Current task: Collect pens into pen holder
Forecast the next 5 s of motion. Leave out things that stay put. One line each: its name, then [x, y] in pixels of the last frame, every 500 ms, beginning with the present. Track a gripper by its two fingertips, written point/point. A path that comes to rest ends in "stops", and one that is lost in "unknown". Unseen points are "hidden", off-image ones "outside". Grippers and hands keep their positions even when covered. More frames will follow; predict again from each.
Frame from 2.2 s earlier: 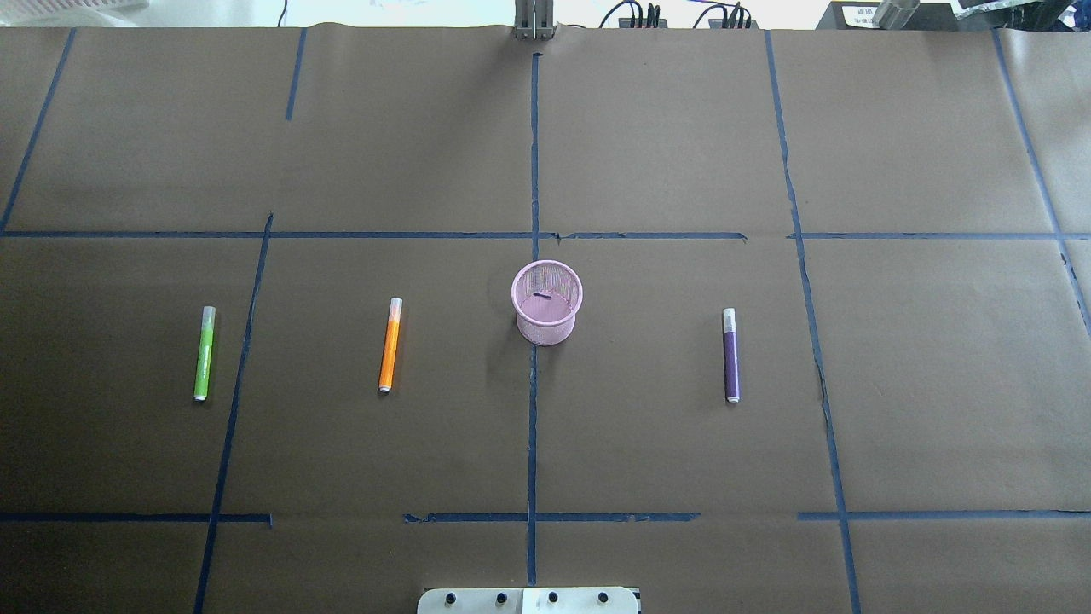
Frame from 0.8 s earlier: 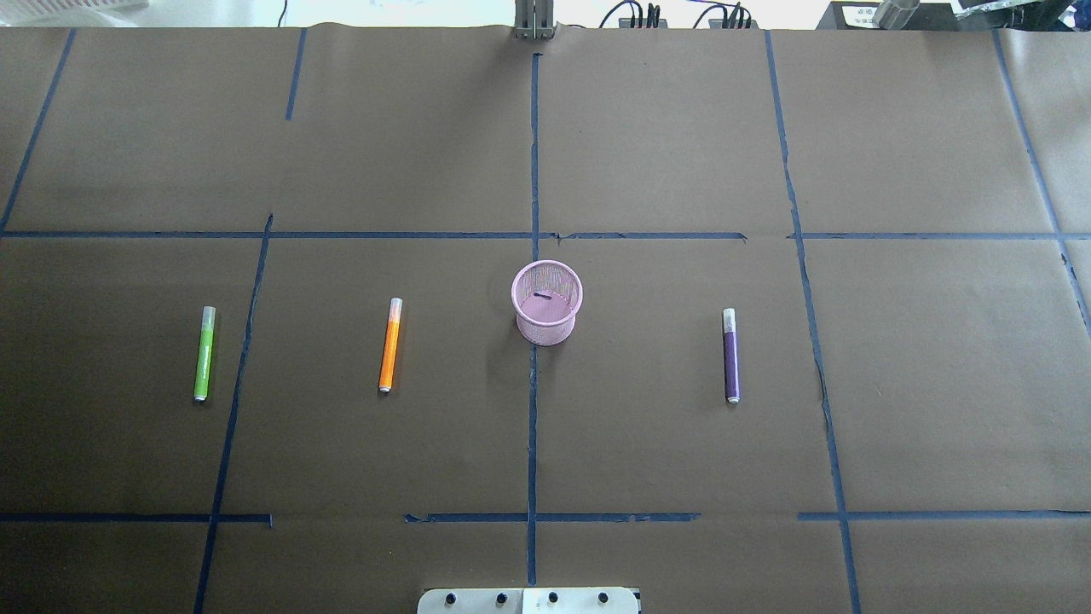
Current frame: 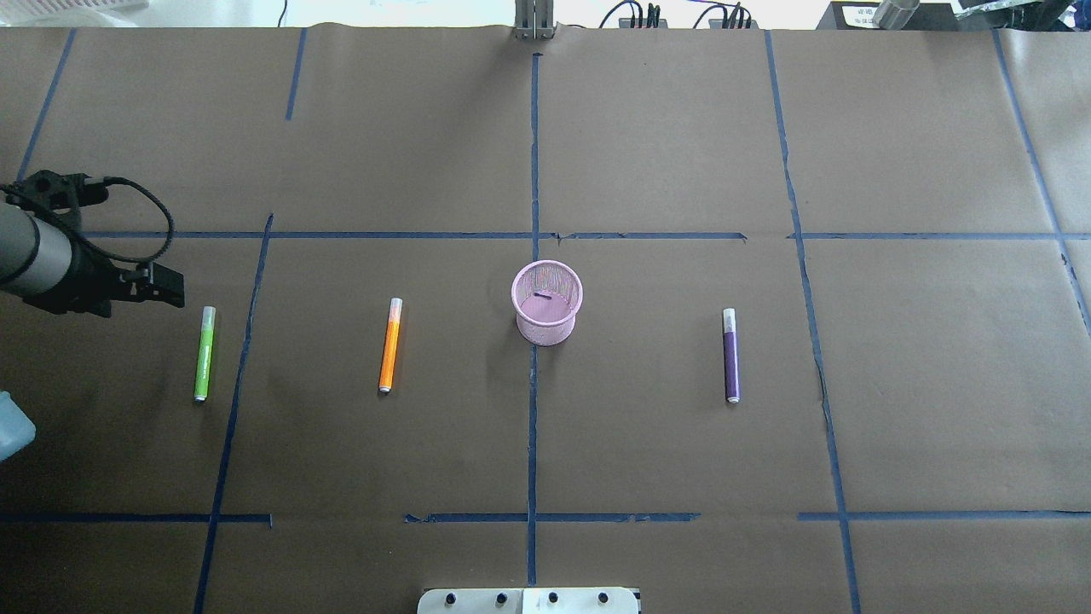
green pen: [205, 353] [205, 353] [205, 353] [205, 353] [205, 353] [206, 353] [247, 297] [327, 223] [436, 194] [498, 203] hidden
robot's left gripper: [108, 308]/[176, 300] [169, 332]/[230, 325] [188, 334]/[234, 329] [199, 334]/[219, 332] [198, 335]/[218, 332] [200, 335]/[218, 333] [227, 296]/[239, 295] [319, 184]/[332, 182] [424, 170]/[438, 167] [502, 185]/[516, 182] [523, 225]/[536, 222]

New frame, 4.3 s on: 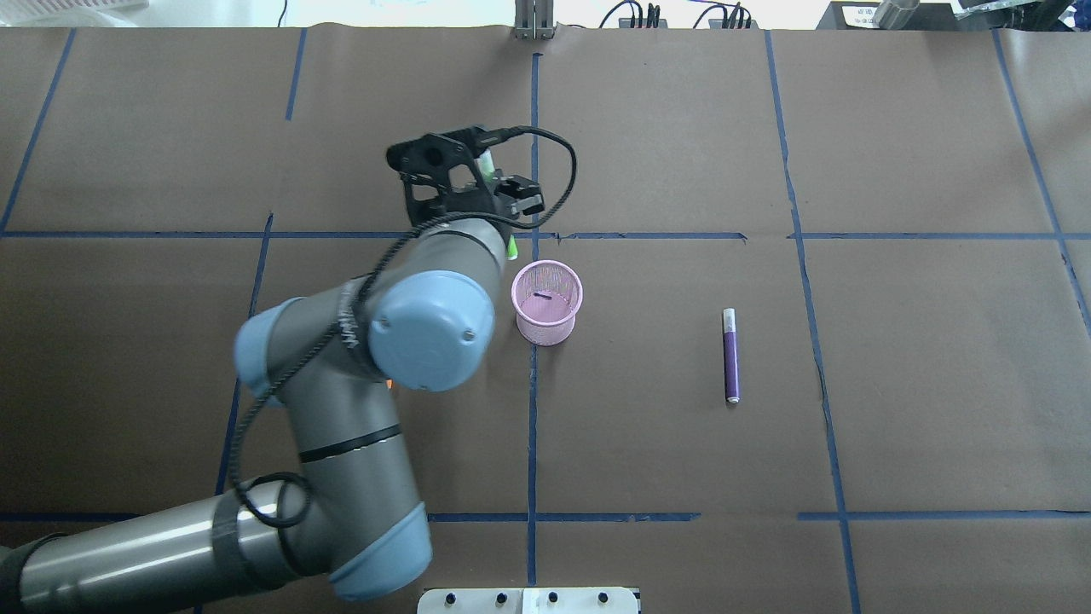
green pen: [498, 203] hidden hidden hidden [542, 293] stops
robot's left gripper: [482, 180]/[496, 177] [520, 209]/[533, 206] [530, 251]/[543, 248] [524, 257]/[567, 253] [463, 258]/[537, 258] [370, 276]/[444, 287] [349, 276]/[423, 291] stops

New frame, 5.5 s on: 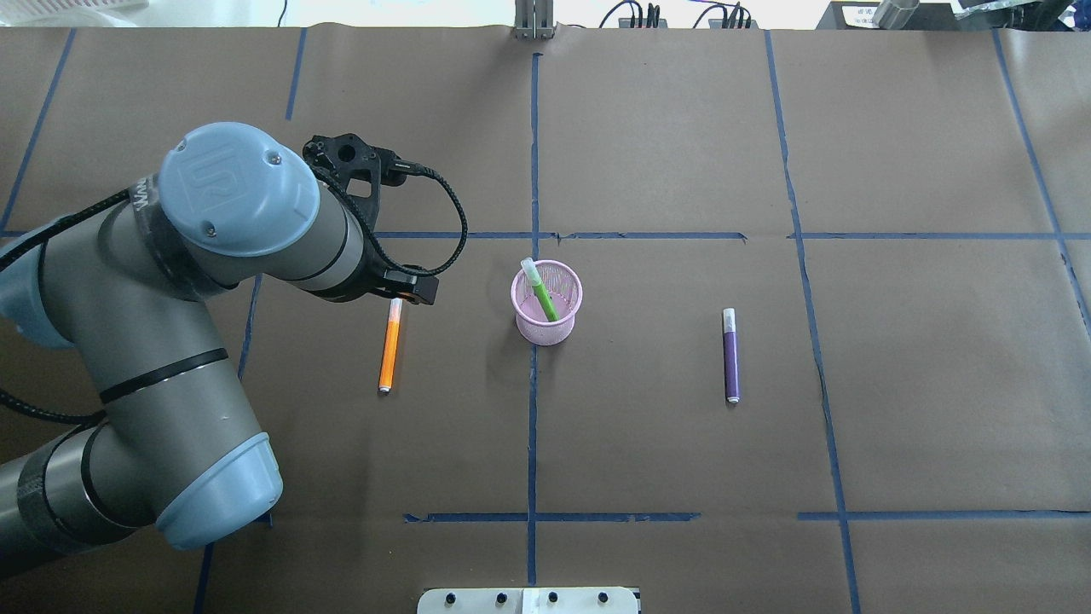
yellow pen: hidden [1064, 172] [958, 123] [750, 155] [620, 211] [591, 236] [561, 261] [549, 269] hidden [544, 292] [544, 292]
robot's left gripper: [325, 270]/[397, 291] [274, 243]/[341, 273] [268, 243]/[335, 273] [268, 245]/[334, 274] [267, 246]/[334, 275] [267, 246]/[334, 275] [268, 247]/[335, 275] [269, 247]/[335, 276] [270, 249]/[337, 277] [292, 267]/[361, 282] [337, 292]/[402, 296]
robot's right gripper: outside [1046, 160]/[1056, 154] [908, 110]/[919, 105] [737, 143]/[749, 139] [611, 198]/[624, 194] [568, 221]/[581, 217] [556, 243]/[568, 240] [544, 254]/[556, 251] [518, 262]/[565, 254] [533, 258]/[600, 248] [628, 220]/[693, 215]

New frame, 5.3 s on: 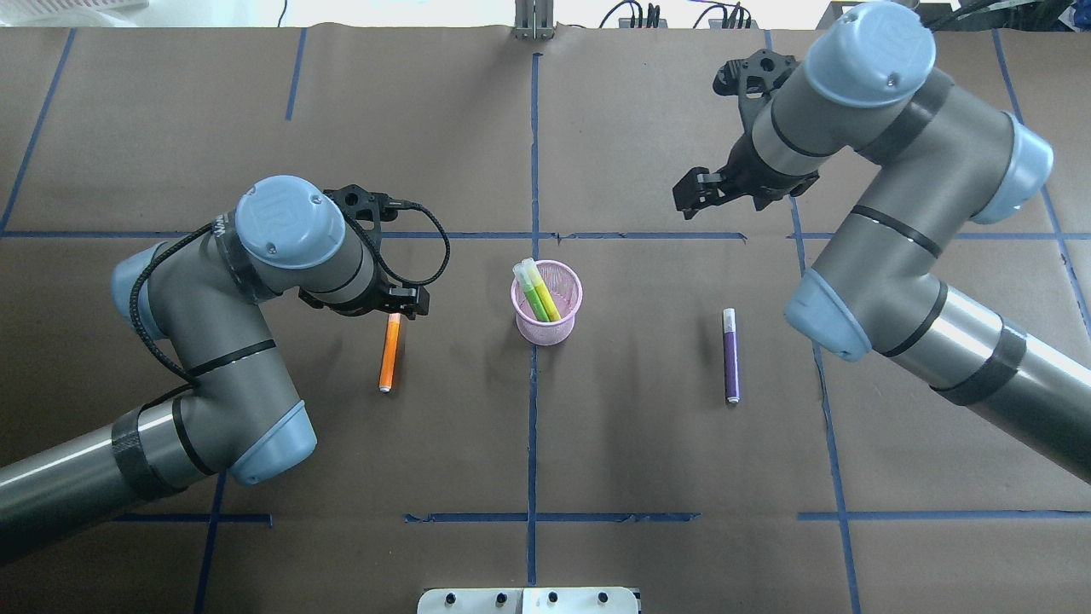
orange pen: [390, 345] [390, 345] [390, 345] [390, 345] [403, 318] [422, 278] [435, 251] hidden hidden [542, 266] [556, 279]
robot's left gripper: [351, 308]/[412, 312] [367, 314]/[415, 318] [369, 317]/[410, 321] [375, 322]/[407, 325] [388, 324]/[399, 325] [402, 290]/[414, 290] [438, 216]/[451, 212] [495, 215]/[507, 209] [520, 210]/[532, 206] [534, 247]/[547, 247] [549, 253]/[562, 253]
robot's right gripper: [685, 213]/[749, 205] [707, 216]/[771, 206] [712, 219]/[776, 209] [712, 219]/[777, 209] [714, 221]/[778, 211] stops

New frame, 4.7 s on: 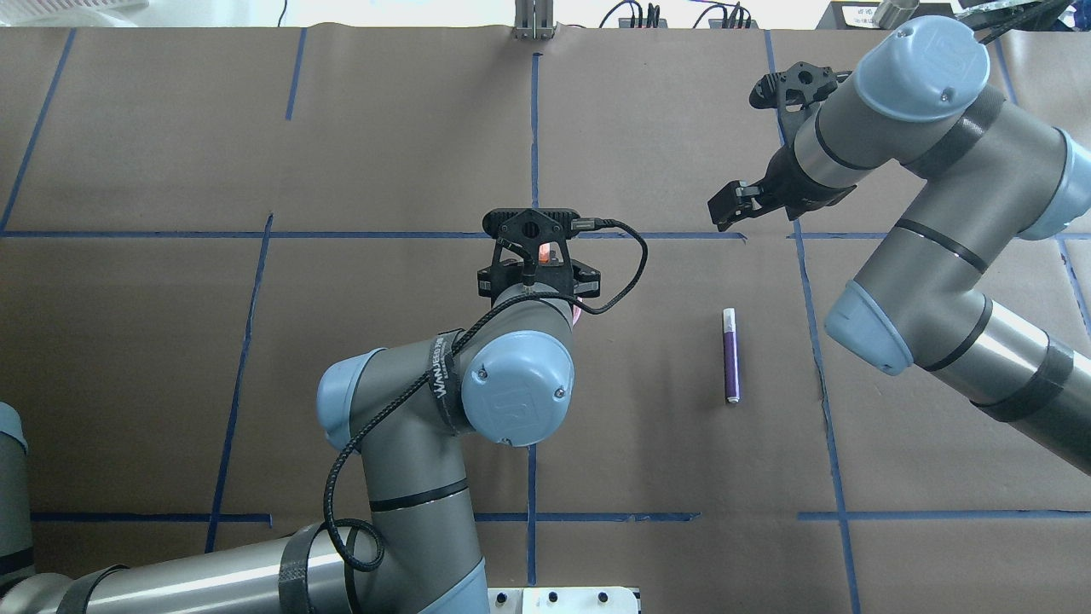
robot's left gripper: [538, 256]/[550, 257] [554, 244]/[568, 245] [550, 220]/[563, 221] [549, 220]/[561, 221] [542, 224]/[564, 226] [526, 229]/[591, 237] [479, 261]/[545, 276] [393, 240]/[459, 253] [360, 232]/[426, 242] stops
robot's right gripper: [720, 225]/[785, 214] [721, 225]/[785, 214] [721, 225]/[785, 214] [721, 225]/[785, 214] [722, 225]/[785, 215] [723, 226]/[787, 216] [717, 240]/[782, 235] [706, 271]/[771, 273] [700, 321]/[755, 322] [707, 338]/[749, 338] [716, 340]/[741, 341]

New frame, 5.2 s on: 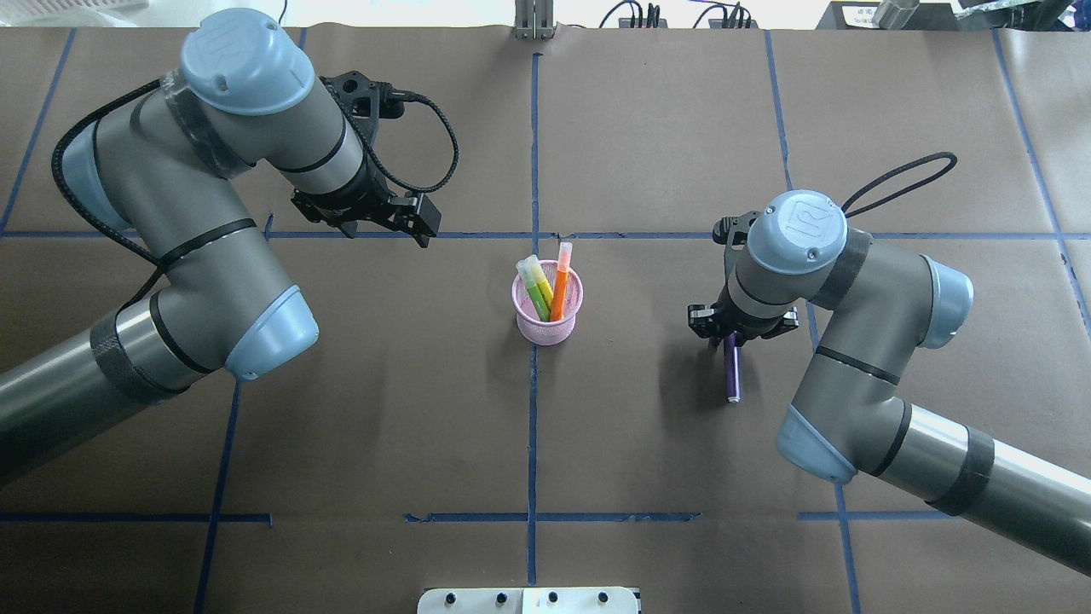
purple pen: [731, 355] [730, 345] [692, 274] [654, 204] hidden hidden [569, 244] hidden hidden [561, 312] [561, 312]
robot's left gripper: [357, 233]/[424, 241] [358, 232]/[424, 241] [354, 233]/[420, 242] [345, 239]/[411, 248] [346, 239]/[411, 248] [347, 240]/[412, 248] [347, 239]/[413, 248] [348, 238]/[414, 247] [348, 239]/[414, 248] [341, 236]/[407, 245] [298, 217]/[363, 228]
robot's right gripper: [716, 340]/[739, 340] [720, 325]/[731, 325] [695, 256]/[708, 256] [650, 164]/[664, 166] [604, 163]/[617, 166] [572, 208]/[585, 211] [570, 228]/[583, 231] [561, 241]/[581, 244] [535, 249]/[601, 260] [591, 235]/[660, 240] [691, 184]/[760, 185]

